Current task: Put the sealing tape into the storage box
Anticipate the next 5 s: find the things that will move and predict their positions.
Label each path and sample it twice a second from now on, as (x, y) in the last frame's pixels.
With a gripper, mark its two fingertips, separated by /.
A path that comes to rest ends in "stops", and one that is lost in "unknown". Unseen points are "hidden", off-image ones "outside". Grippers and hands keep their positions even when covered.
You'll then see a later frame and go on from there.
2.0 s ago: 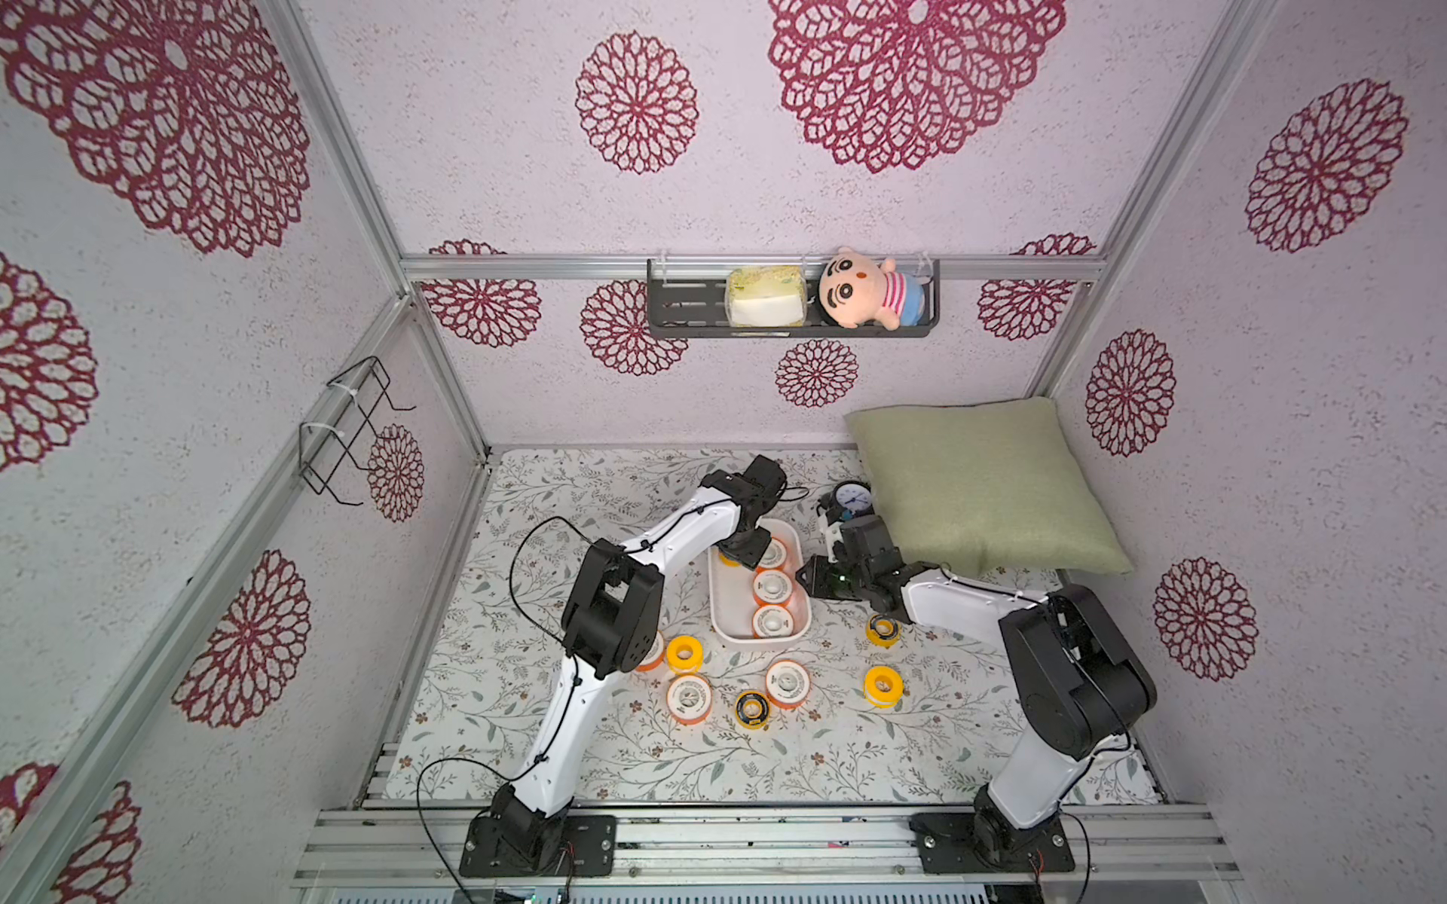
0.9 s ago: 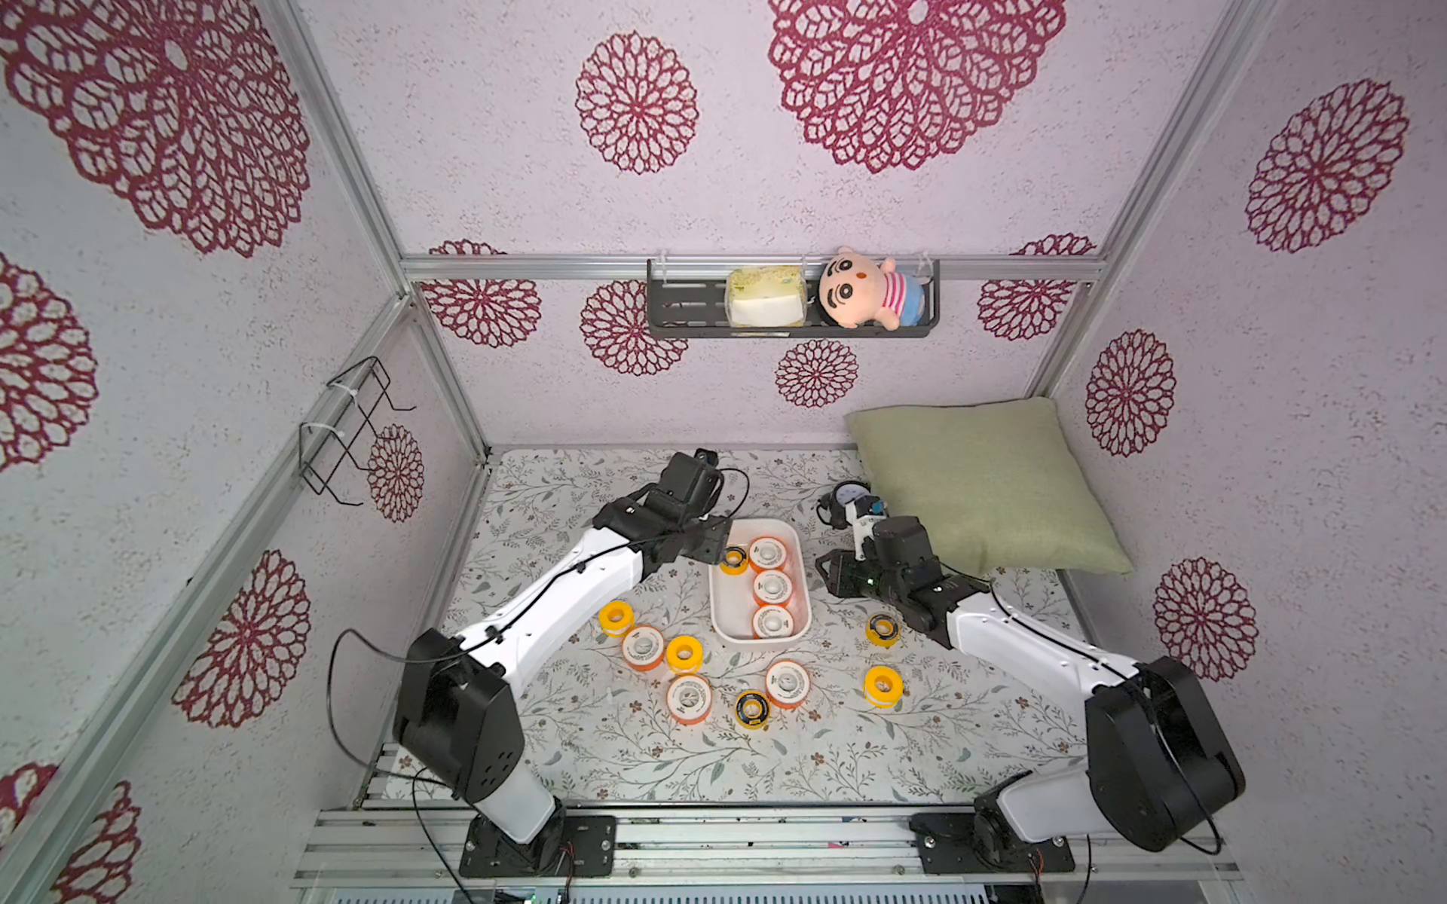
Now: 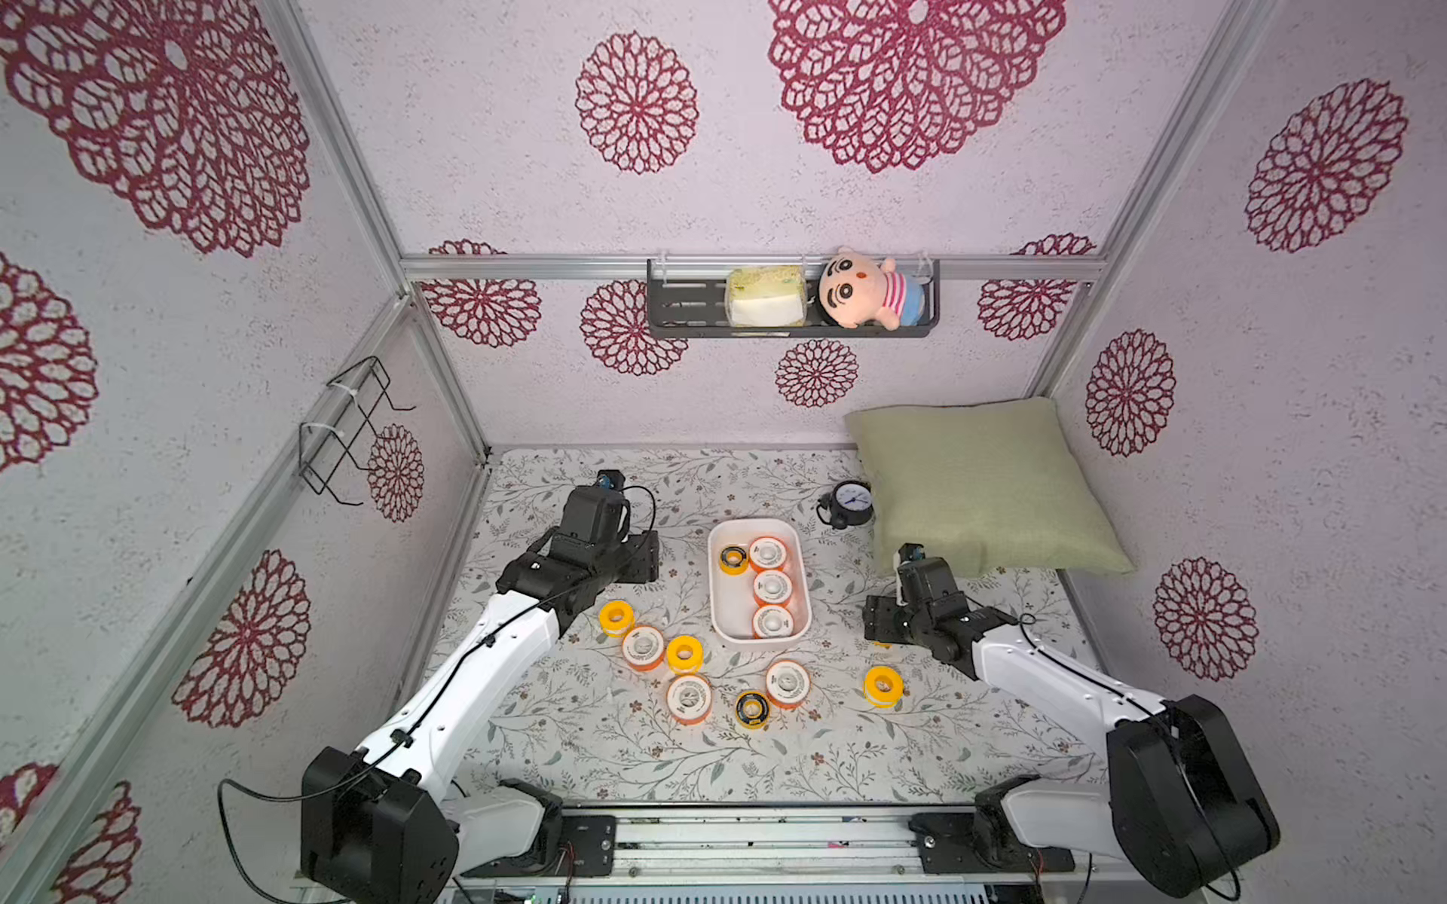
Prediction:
yellow and black tape roll: (882, 631) hidden hidden hidden hidden hidden hidden hidden hidden hidden (735, 590)
robot's left gripper: (614, 545)/(655, 546) (617, 547)/(658, 547) (617, 548)/(658, 549) (627, 551)/(667, 551) (687, 586)/(709, 581) (704, 586)/(714, 583) stops
robot's right gripper: (865, 614)/(908, 618) (866, 627)/(910, 631) (868, 627)/(903, 631) (864, 614)/(896, 617) (826, 580)/(854, 581) (761, 573)/(788, 568) (730, 575)/(756, 568) stops

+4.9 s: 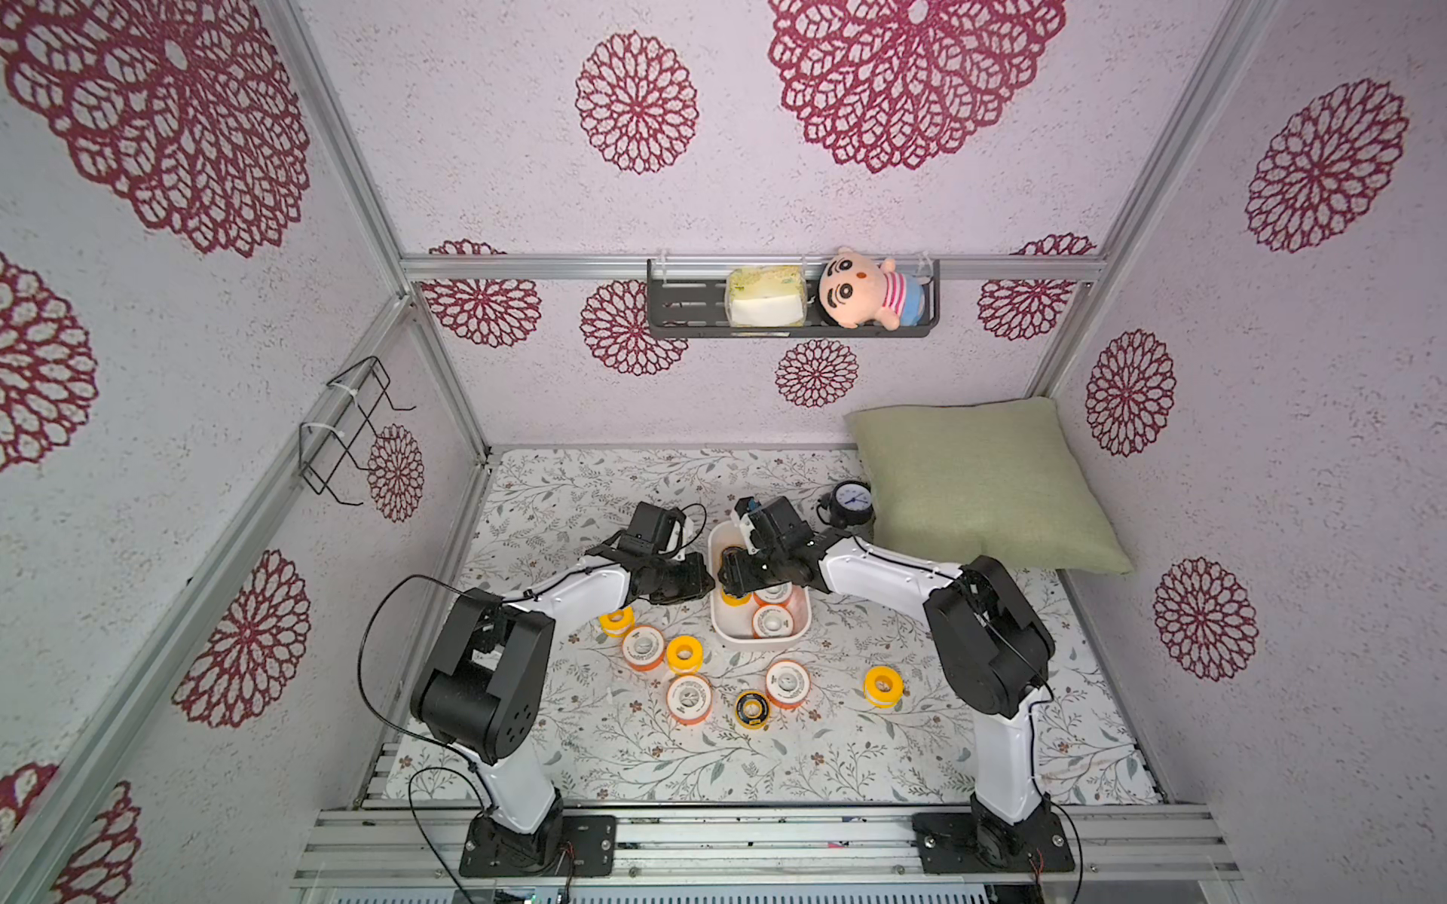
robot's left gripper: (708, 586)/(714, 585) (696, 568)/(713, 565) (710, 612)/(732, 616) (730, 665)/(767, 687) (731, 686)/(772, 721) (731, 689)/(771, 724) (737, 690)/(771, 720) (735, 694)/(764, 720) (735, 685)/(761, 709) (737, 639)/(767, 659) (722, 587)/(753, 601)
robot's right gripper: (720, 577)/(750, 570) (764, 554)/(794, 550) (793, 573)/(821, 574) (790, 573)/(818, 574) (790, 575)/(818, 576) (789, 578)/(817, 579) stops

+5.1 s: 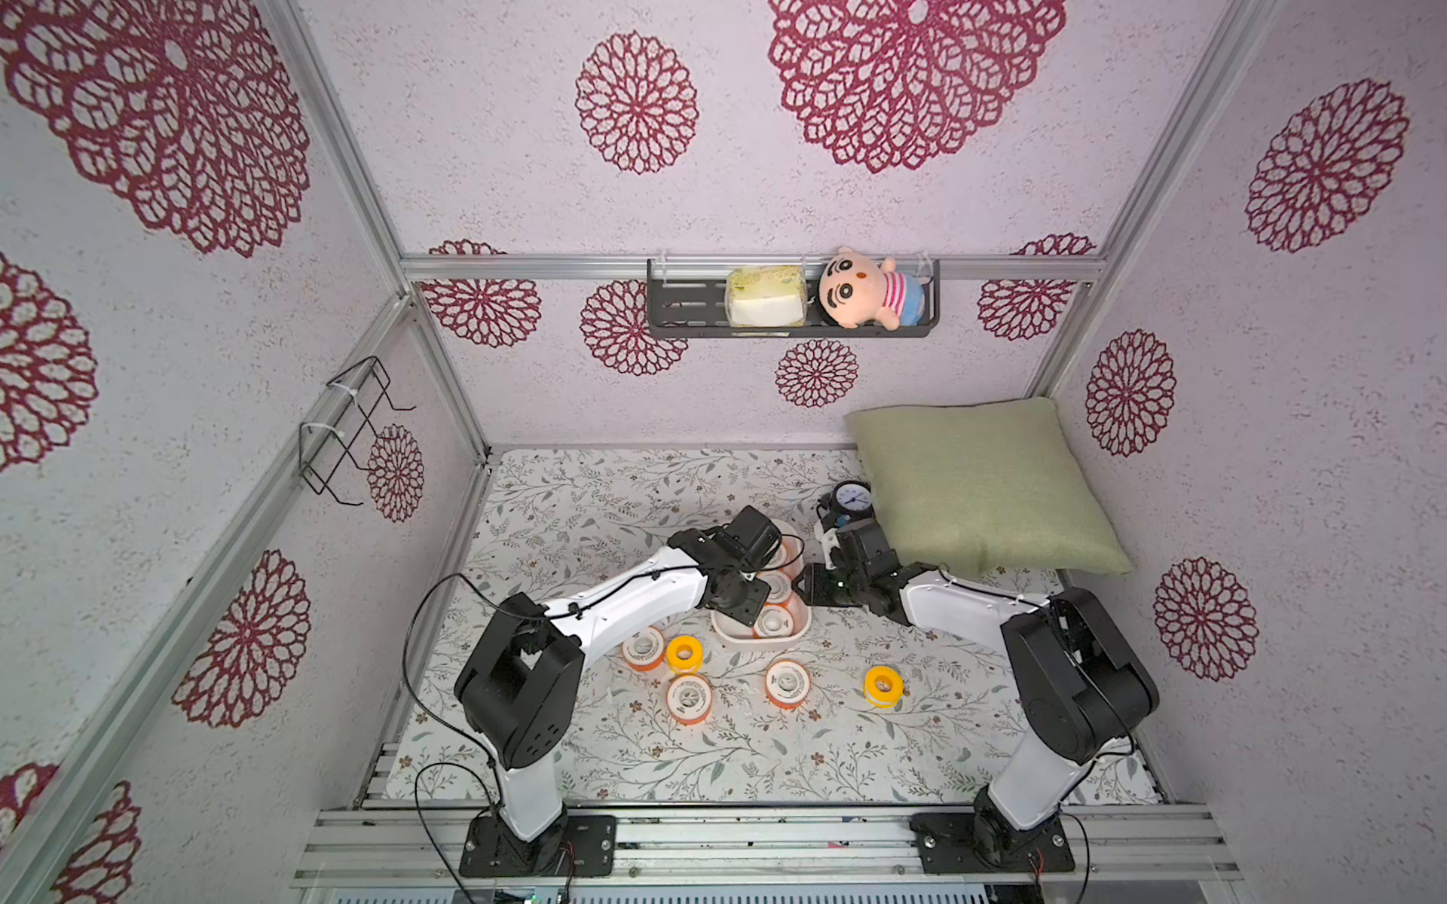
robot's left gripper: (723, 593)/(753, 607) (724, 602)/(752, 618) (724, 612)/(751, 629) (721, 613)/(752, 633) (721, 611)/(753, 632) (706, 573)/(743, 588) (642, 568)/(679, 563) (633, 580)/(669, 571) stops
robot's right gripper: (793, 585)/(808, 586) (793, 586)/(808, 587) (793, 586)/(808, 587) (793, 586)/(808, 587) (793, 586)/(808, 587) (792, 576)/(814, 577) (797, 584)/(819, 580) (776, 666)/(799, 650) (770, 703)/(793, 681) stops

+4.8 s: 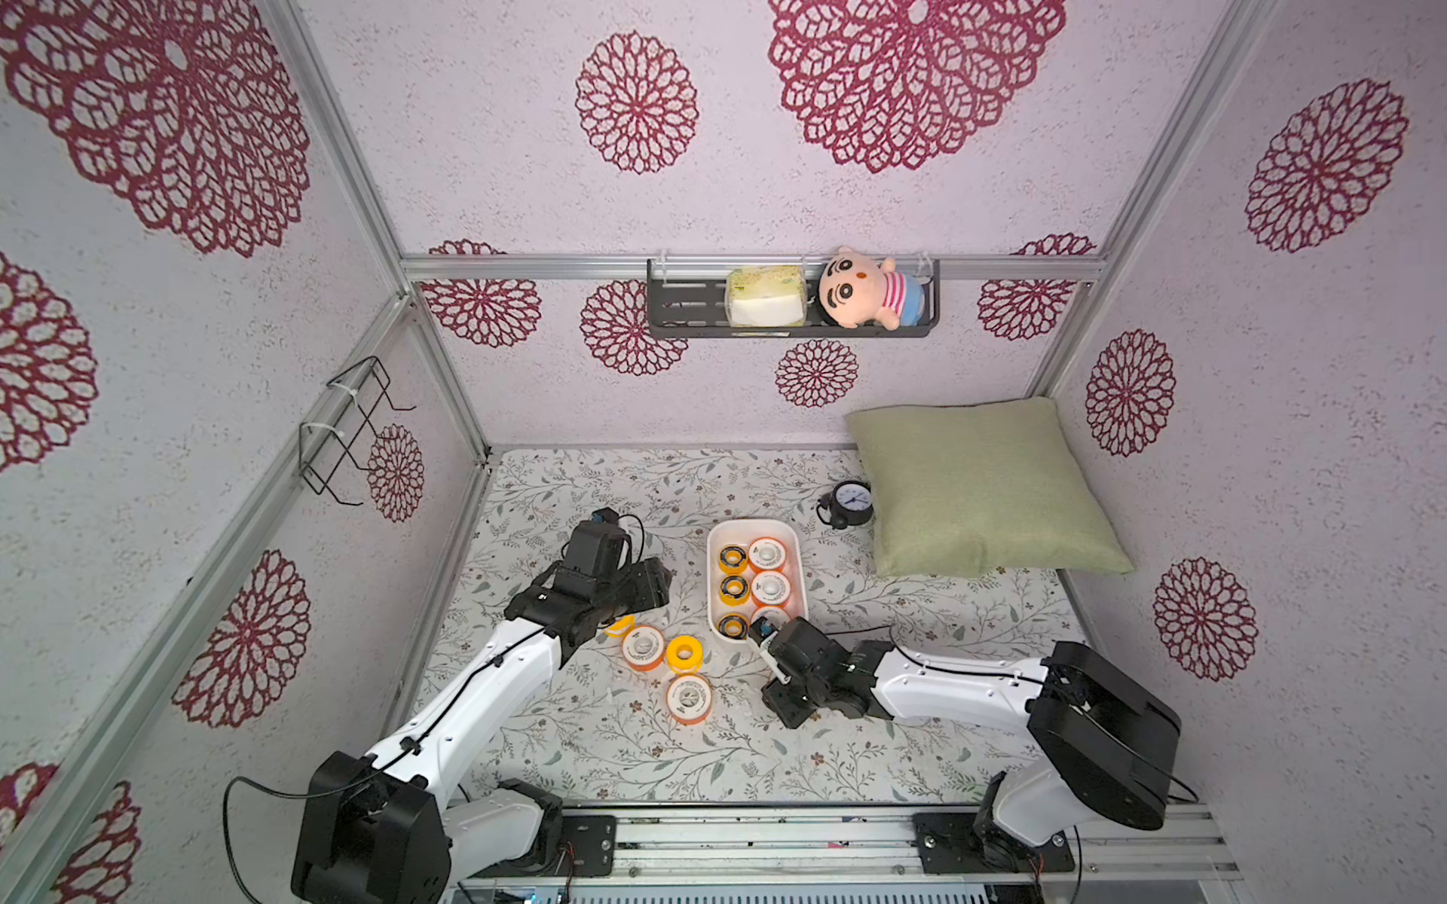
white and orange tape roll: hidden hidden hidden (778, 662) (785, 588) (775, 554) hidden hidden (775, 556) stops
robot's left gripper: (633, 586)/(669, 577) (634, 586)/(669, 577) (634, 586)/(669, 577) (663, 596)/(693, 589) (697, 588)/(712, 584) stops
robot's right gripper: (766, 704)/(786, 686) (765, 692)/(781, 678) (764, 687)/(777, 675) (765, 676)/(777, 666) (769, 597)/(782, 590) (760, 557)/(774, 552) (756, 548)/(771, 544) (756, 551)/(770, 547) (756, 554)/(773, 548) stops

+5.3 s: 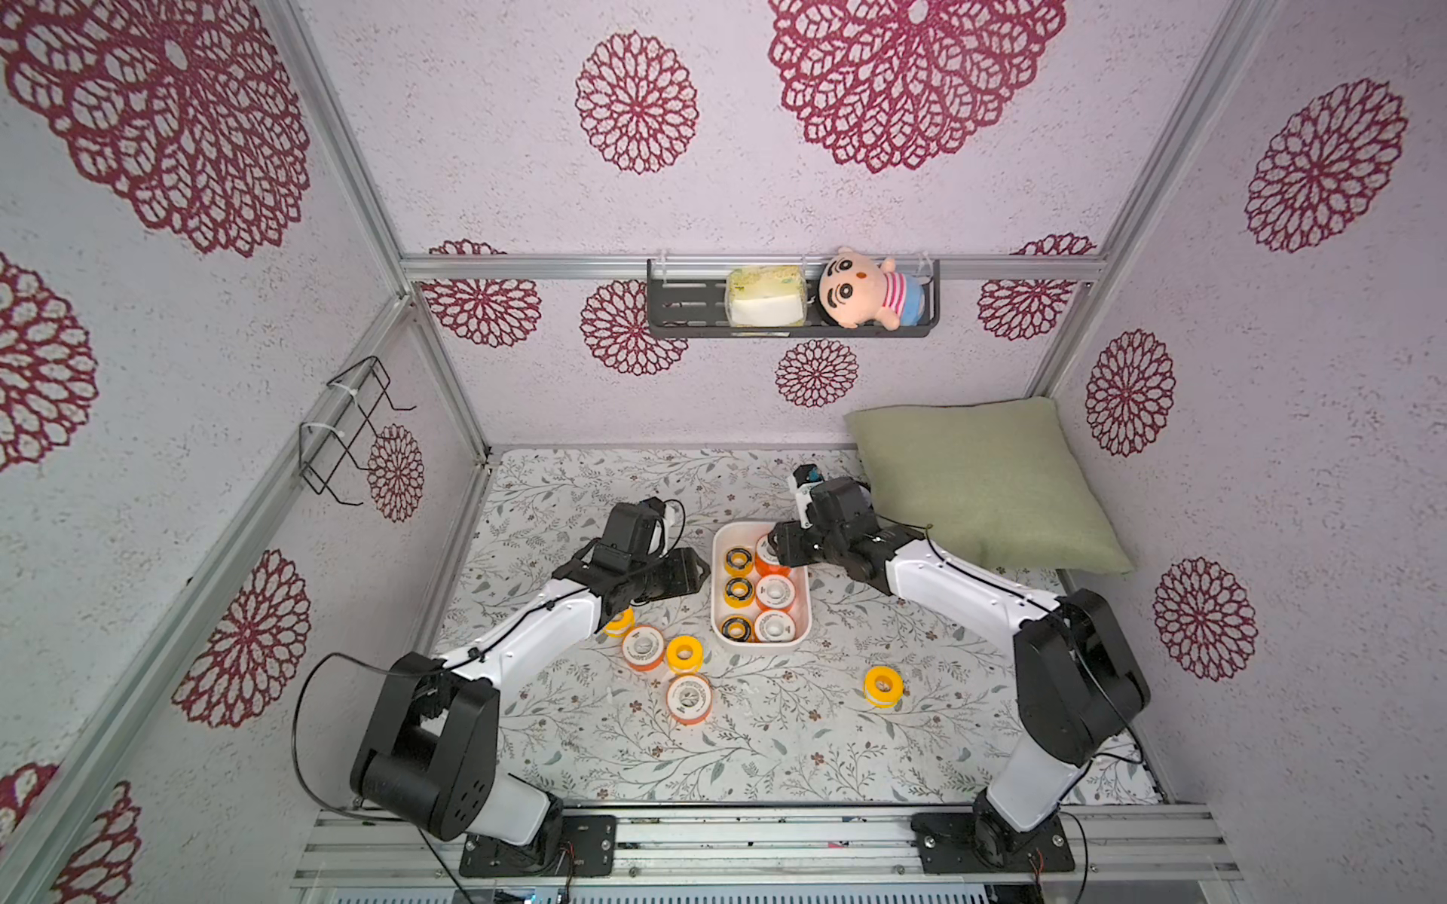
white and orange tape roll: (642, 649) (642, 649) (642, 649) (644, 648) (647, 646) (647, 644) (647, 644) (645, 643) (675, 610) (725, 570) (757, 580)
robot's left gripper: (687, 576)/(709, 571) (630, 617)/(656, 610) (615, 649)/(644, 641) (617, 659)/(643, 652) (621, 655)/(645, 648) (616, 642)/(646, 635) (618, 652)/(646, 645) (629, 647)/(644, 644) (634, 603)/(650, 600) (711, 569)/(727, 569) (742, 578)/(757, 579)
robot's right gripper: (770, 538)/(797, 534) (795, 552)/(821, 551) (795, 551)/(822, 550) (797, 555)/(823, 553) (797, 558)/(823, 557) (797, 558)/(823, 557) (795, 559)/(822, 558) (795, 560)/(822, 559) (804, 568)/(822, 569) (804, 572)/(815, 573) (800, 576)/(808, 576)

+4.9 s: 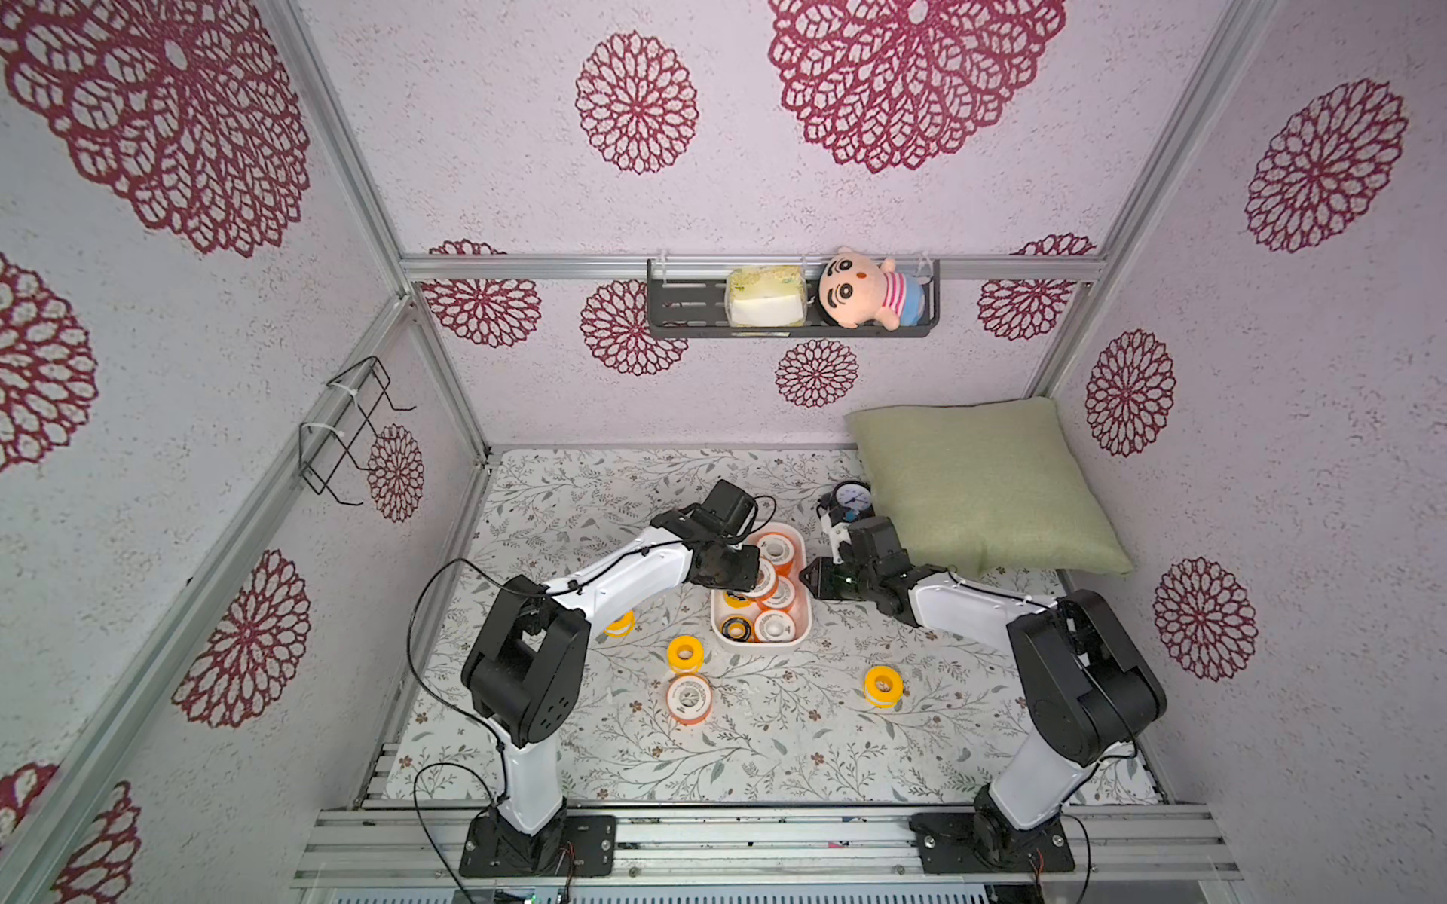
robot's left gripper: (739, 578)/(754, 579) (751, 588)/(766, 590) (756, 590)/(770, 592) (756, 587)/(771, 590) (756, 585)/(774, 588) (757, 584)/(773, 585) (752, 580)/(776, 583) (724, 576)/(751, 580) (675, 636)/(705, 637) (651, 684)/(685, 682) (657, 700)/(685, 700)

